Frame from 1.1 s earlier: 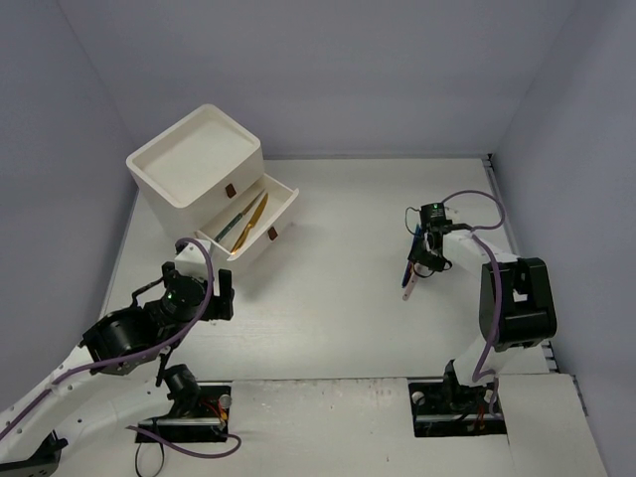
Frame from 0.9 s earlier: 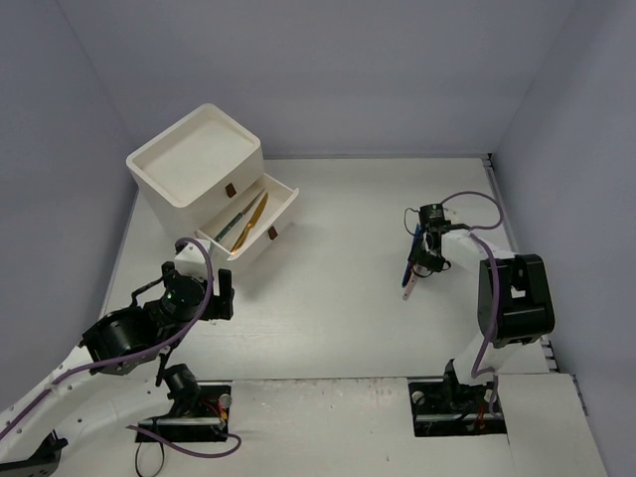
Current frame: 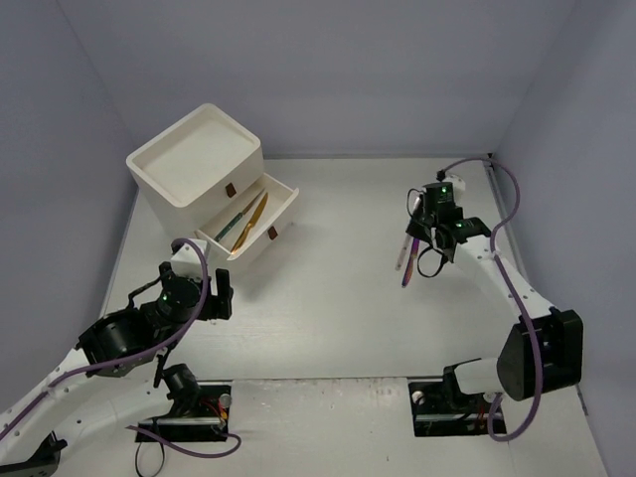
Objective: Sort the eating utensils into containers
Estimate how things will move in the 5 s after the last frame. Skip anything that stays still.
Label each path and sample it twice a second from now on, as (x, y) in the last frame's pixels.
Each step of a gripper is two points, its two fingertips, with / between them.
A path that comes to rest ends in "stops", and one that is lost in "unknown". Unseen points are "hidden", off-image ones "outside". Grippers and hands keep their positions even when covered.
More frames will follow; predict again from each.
pink-handled knife: (408, 233) (315, 203) (264, 195) (260, 211) (258, 222) stops
iridescent knife: (411, 255) (411, 255) (411, 255) (411, 255) (411, 255) (411, 255) (410, 255) (406, 249) (353, 205) (298, 200) (252, 208)
right gripper: (406, 230)/(410, 235) (312, 200)/(317, 206) (277, 187)/(283, 194) (316, 194)/(326, 201) (371, 215)/(385, 223) (388, 246)/(407, 252) (398, 257)/(414, 261) (400, 252)/(408, 255) (348, 212)/(353, 218) (292, 204)/(298, 211) (261, 211)/(269, 218)

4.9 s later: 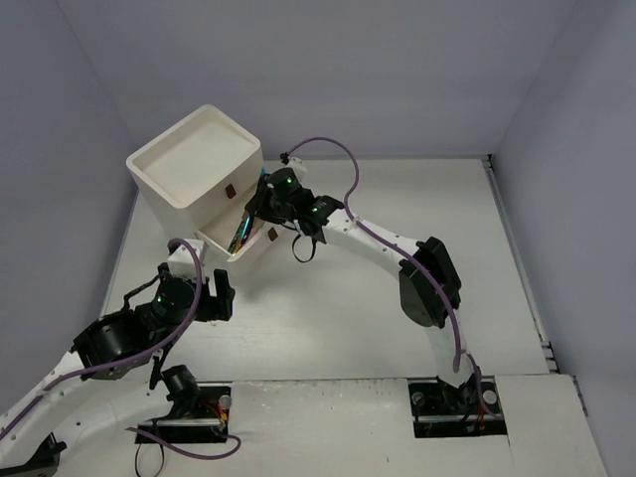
white drawer with brown tab: (248, 219) (247, 218) (246, 217) (245, 216) (239, 212) (222, 199) (213, 192) (210, 190) hidden (209, 189) (209, 189)
left gripper: (164, 264)/(221, 270) (207, 246)/(255, 252) (250, 227)/(290, 235) (280, 213)/(314, 222) (274, 211)/(306, 220) (256, 204)/(286, 213) (247, 197)/(279, 208) (240, 184)/(273, 207) (222, 174)/(267, 192) (120, 213)/(191, 215) (53, 270)/(135, 261)
right gripper: (245, 207)/(253, 214) (304, 222)/(312, 230) (363, 237)/(370, 246) (406, 249)/(412, 259) (405, 250)/(411, 260) (404, 253)/(411, 263) (405, 255)/(413, 265) (405, 257)/(420, 267) (410, 248)/(433, 259) (436, 251)/(461, 262) (457, 263)/(482, 275)

